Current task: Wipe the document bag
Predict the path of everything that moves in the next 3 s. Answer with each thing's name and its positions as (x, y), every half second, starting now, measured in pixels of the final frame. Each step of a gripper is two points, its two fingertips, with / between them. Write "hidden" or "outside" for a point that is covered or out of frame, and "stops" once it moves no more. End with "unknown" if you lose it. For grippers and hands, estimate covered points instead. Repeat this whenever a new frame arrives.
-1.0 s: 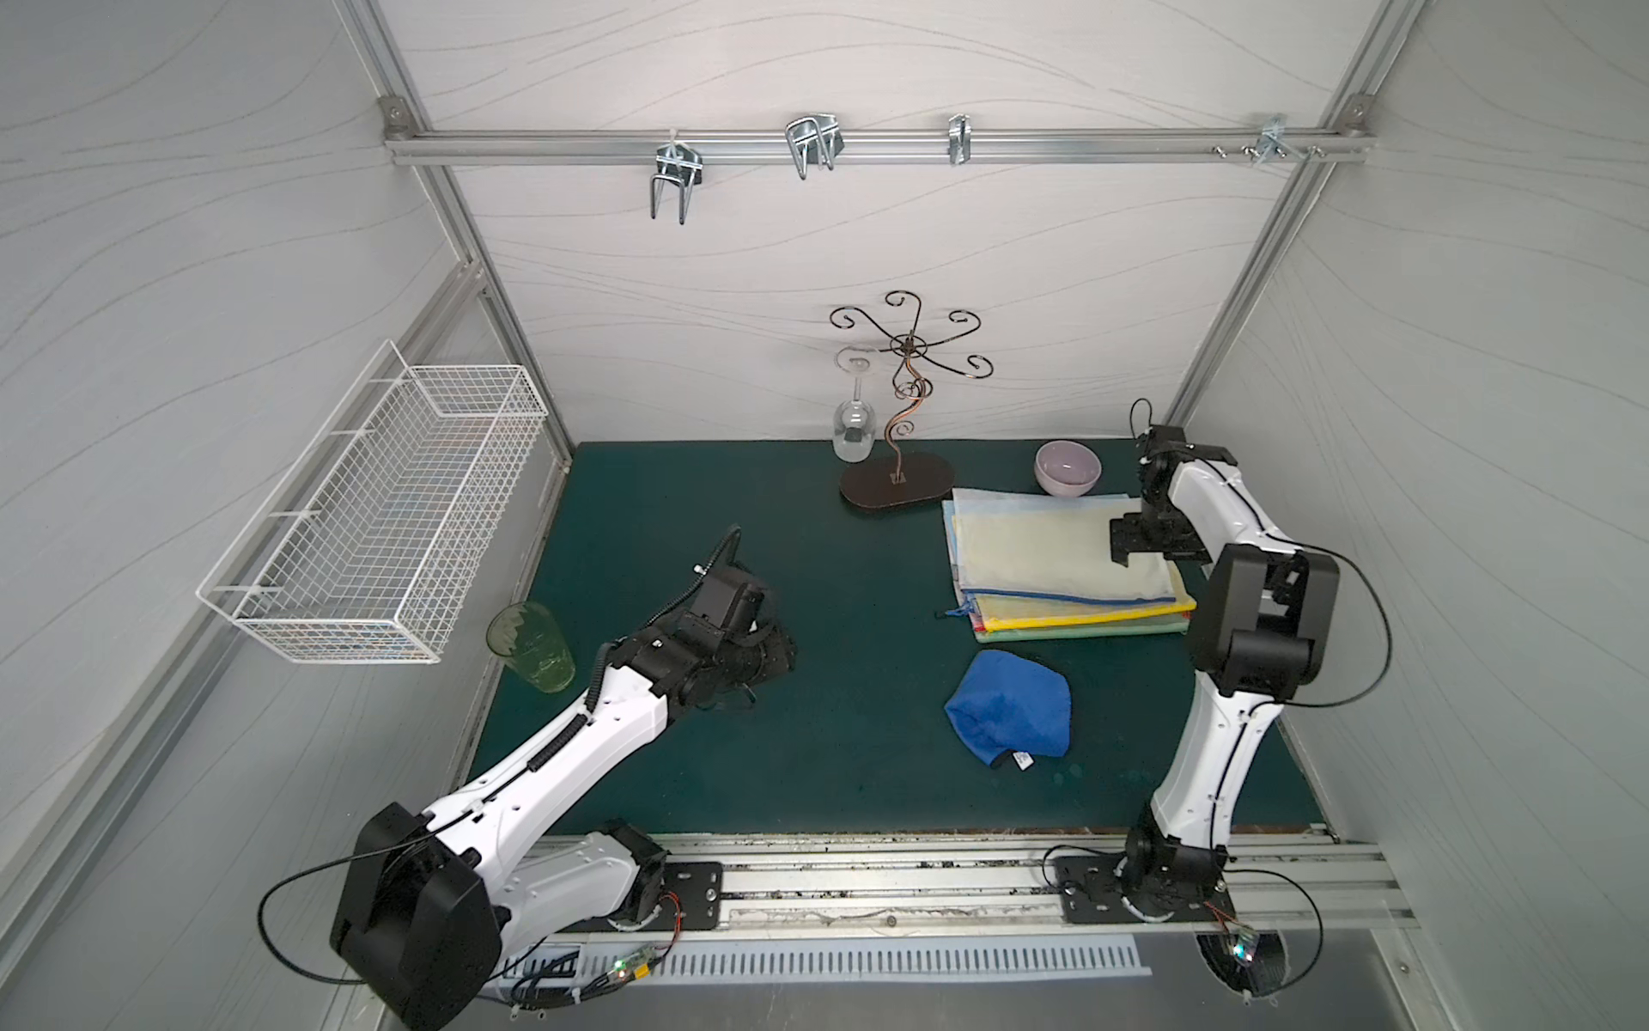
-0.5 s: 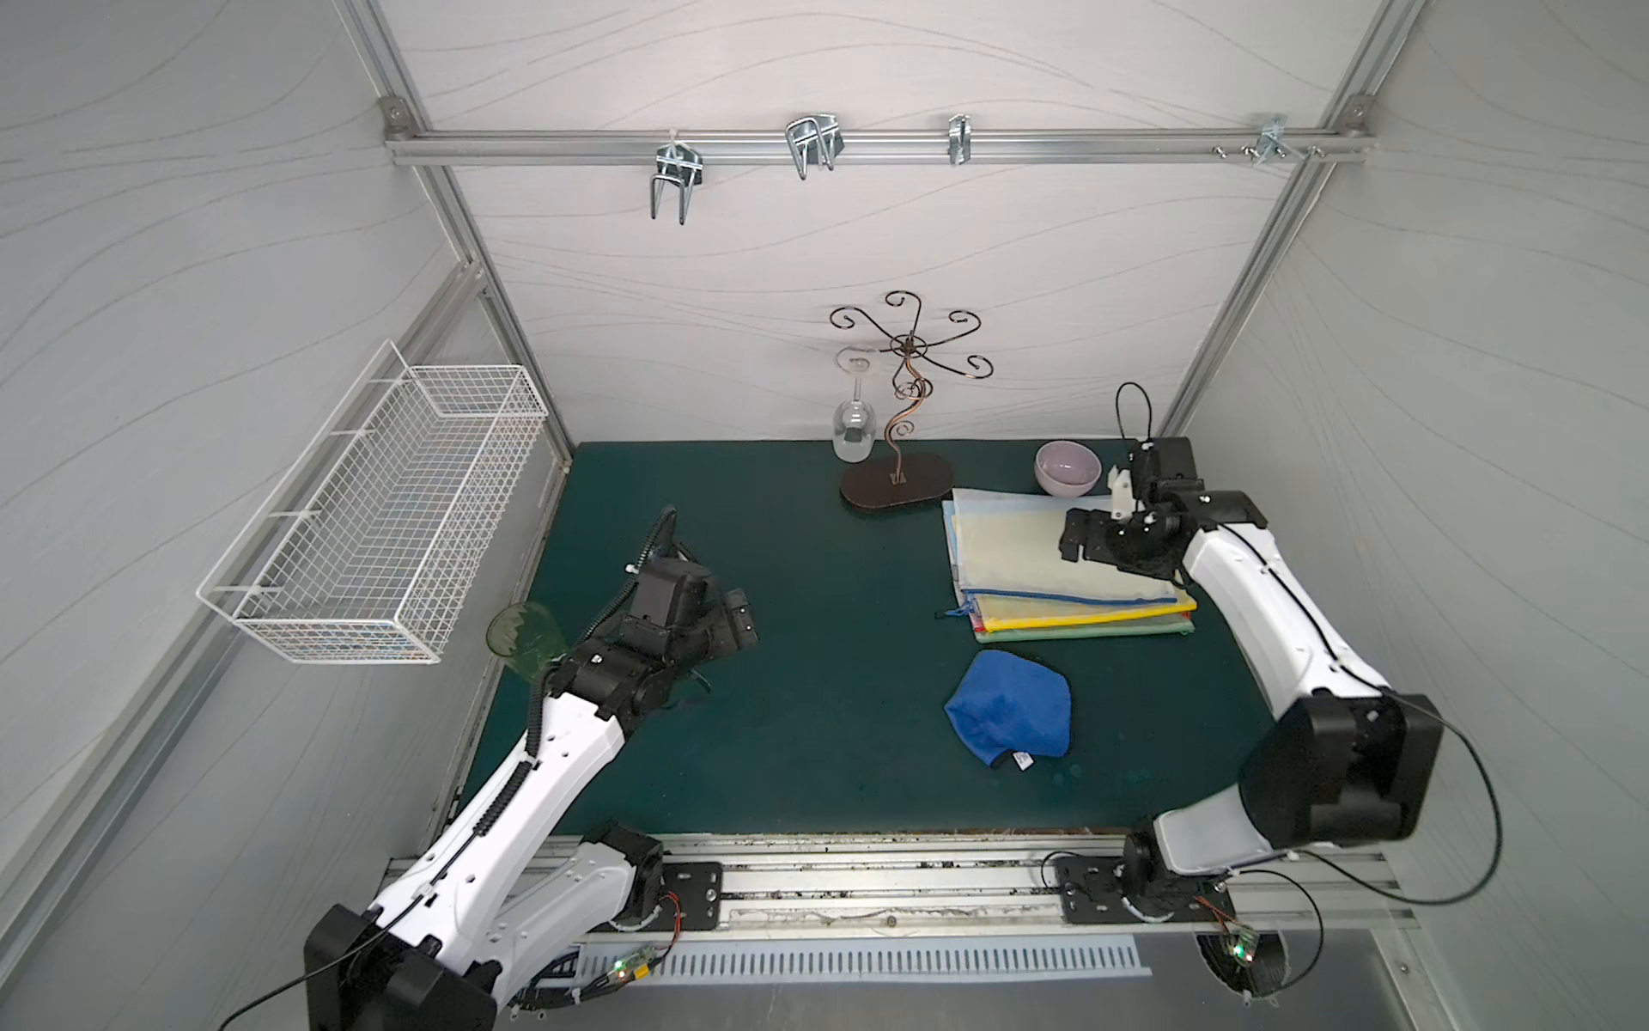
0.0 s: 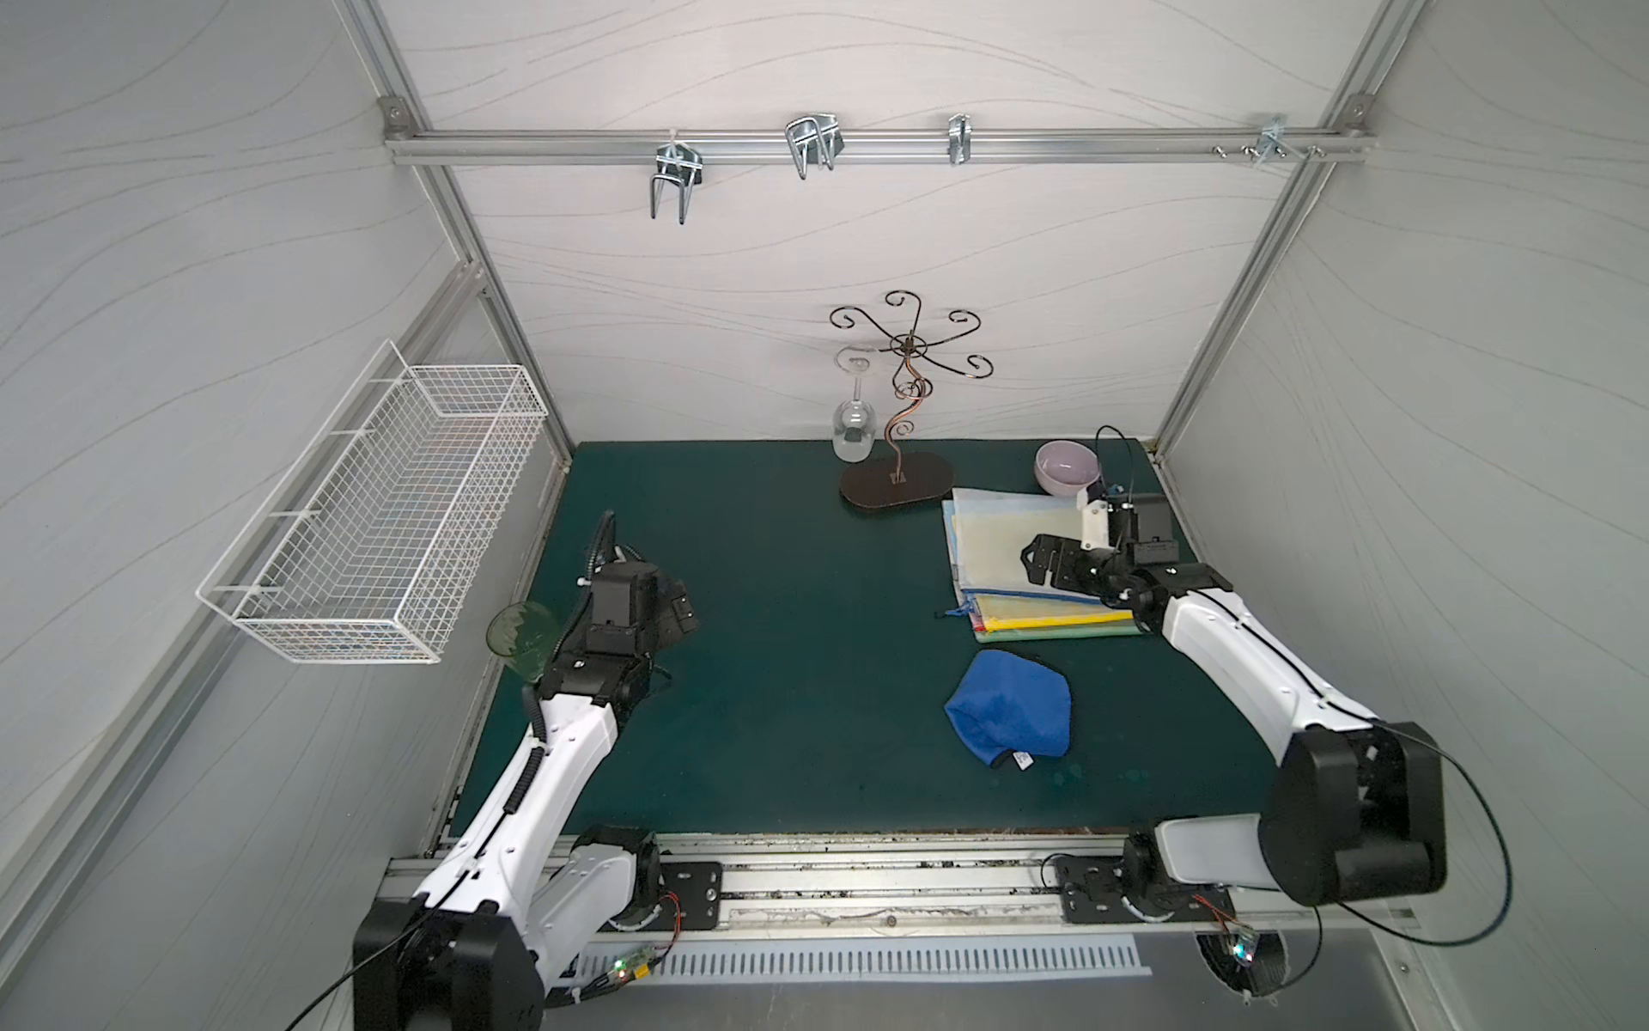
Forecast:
robot's right gripper: (1028, 554)/(1085, 563) (1066, 562)/(1122, 579) (1084, 587)/(1140, 605) (1050, 589)/(1108, 594) stops

